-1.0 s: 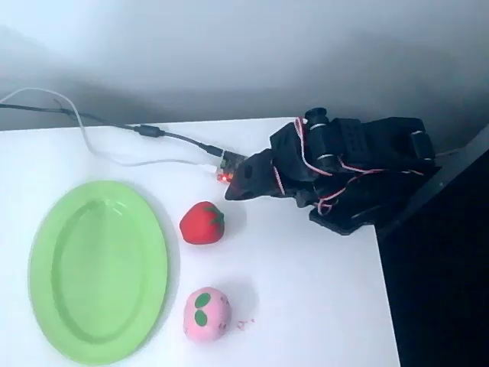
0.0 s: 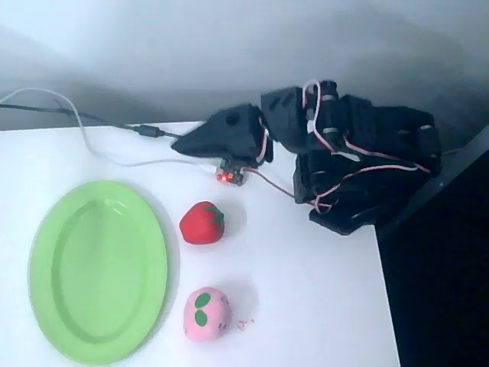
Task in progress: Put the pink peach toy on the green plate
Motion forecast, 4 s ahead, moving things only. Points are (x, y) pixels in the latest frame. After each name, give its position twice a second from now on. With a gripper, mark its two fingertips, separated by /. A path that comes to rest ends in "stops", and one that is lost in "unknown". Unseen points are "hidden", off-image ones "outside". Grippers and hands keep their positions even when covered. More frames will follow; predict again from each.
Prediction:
pink peach toy: (207, 314) (207, 314) (207, 314) (201, 338) (128, 282) (109, 287) stops
black robot gripper: (171, 147)/(175, 149) (162, 291)/(167, 289) (219, 336)/(229, 300) (200, 352)/(213, 323) (115, 290)/(144, 280) (84, 272)/(128, 265) (61, 217)/(128, 220) (155, 193)/(182, 194) (214, 193)/(218, 192)

